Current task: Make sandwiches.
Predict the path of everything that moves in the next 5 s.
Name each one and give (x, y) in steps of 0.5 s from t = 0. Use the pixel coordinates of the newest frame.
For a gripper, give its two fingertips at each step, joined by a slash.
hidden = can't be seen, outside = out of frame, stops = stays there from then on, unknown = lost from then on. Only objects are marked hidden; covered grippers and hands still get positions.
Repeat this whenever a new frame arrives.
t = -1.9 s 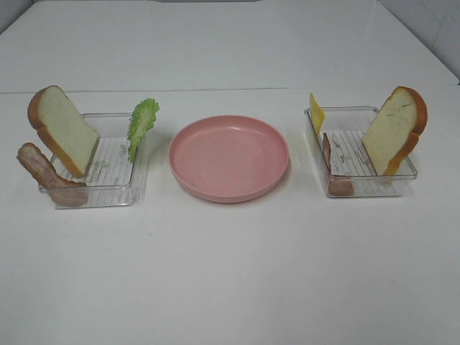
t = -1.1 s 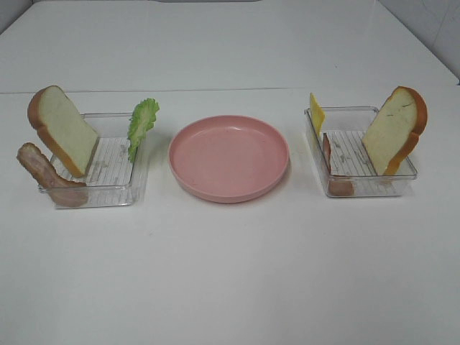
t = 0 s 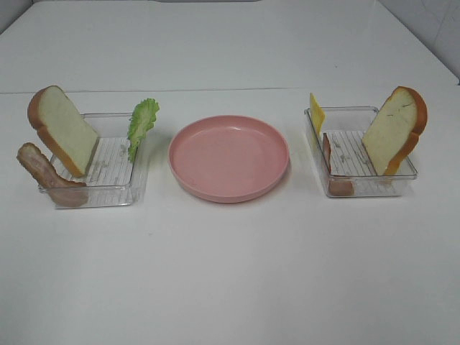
white bread slice: (63, 132) (63, 132) (63, 132) (63, 132) (63, 132) (64, 132) (59, 120) (71, 68) (157, 51) (210, 74) (223, 107)
left gripper: outside outside outside (6, 108)/(49, 99) (25, 121)/(69, 112) (41, 127)/(73, 121) (45, 112)/(61, 110) (56, 59)/(71, 55) (142, 43)/(156, 38) (196, 66)/(210, 61) (210, 98)/(223, 92)

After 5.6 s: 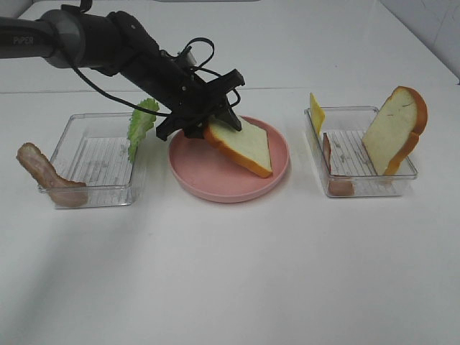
white bread slice: (238, 146) (233, 147) (227, 150) stops
green lettuce leaf: (142, 127) (142, 127) (142, 127) (142, 127) (142, 127) (142, 127) (142, 127) (142, 127) (141, 127) (135, 130) (139, 113)
left gripper: (226, 137)/(239, 130) (198, 143)/(240, 124) (179, 121)/(235, 102) (158, 109)/(217, 97) (133, 112)/(192, 107) (108, 116)/(168, 117) (108, 121)/(167, 122) (116, 124)/(171, 123) (125, 126)/(171, 121) (127, 127)/(145, 126) (136, 105)/(143, 105)

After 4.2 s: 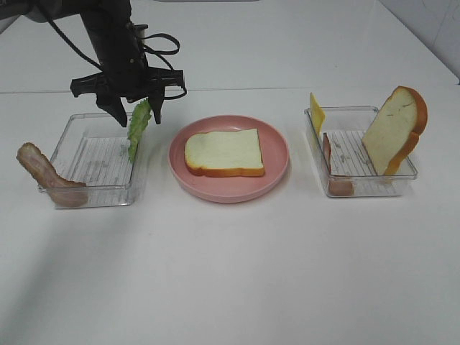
green lettuce leaf: (139, 128) (132, 131) (145, 98) (163, 68) (235, 108) (265, 127) (246, 148) (231, 152) (224, 156) stops
left gripper: (124, 127)/(158, 124) (129, 127)/(137, 127) (142, 88)/(148, 88) (159, 52)/(167, 52) (231, 92)/(238, 92) (259, 112)/(266, 111) (238, 133)/(244, 133) (211, 143)/(225, 143) (192, 143)/(236, 137) (139, 121)/(192, 118) (87, 98)/(147, 98)

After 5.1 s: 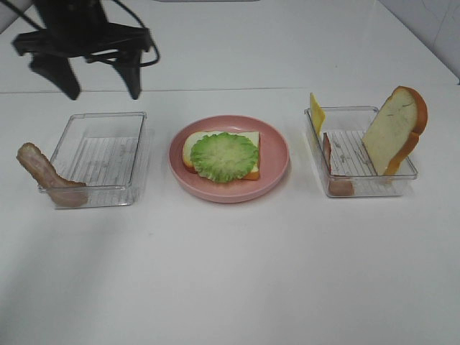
bacon strip: (51, 178) (51, 178) (51, 178) (51, 178) (51, 178) (51, 178) (50, 178) (55, 174) (94, 117) (149, 85) (218, 103)
left gripper: (75, 99)/(136, 99) (32, 128)/(63, 124) (0, 152)/(19, 145) (0, 164)/(50, 157) (6, 160)/(60, 151) (9, 165)/(57, 157) (23, 160)/(31, 162) (31, 155)/(39, 156) (77, 95)/(85, 95) (138, 62)/(145, 62) (211, 82)/(219, 81)

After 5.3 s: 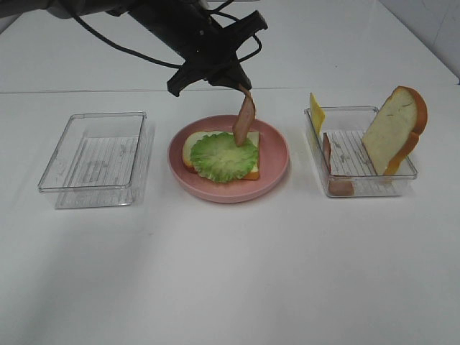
bacon strip: (245, 114) (254, 106) (268, 119) (268, 126) (253, 135) (232, 144) (225, 152) (221, 155) stops
left gripper: (244, 91)/(251, 88) (253, 86)/(261, 82) (269, 98)/(276, 96) (260, 105)/(267, 103) (236, 116)/(243, 115) (209, 129)/(215, 130) (190, 128)/(214, 127) (179, 93)/(233, 86) (166, 57)/(224, 54) (68, 57)/(116, 56) outside

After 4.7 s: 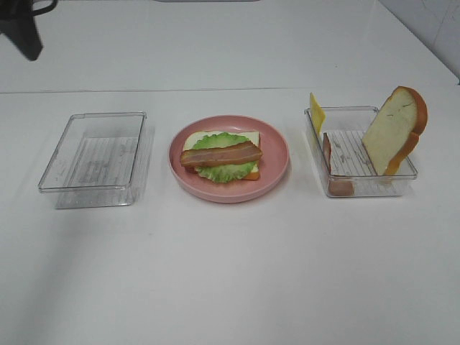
right gripper: outside outside outside outside outside outside outside outside outside (447, 86)/(455, 83) (400, 92)/(430, 87)

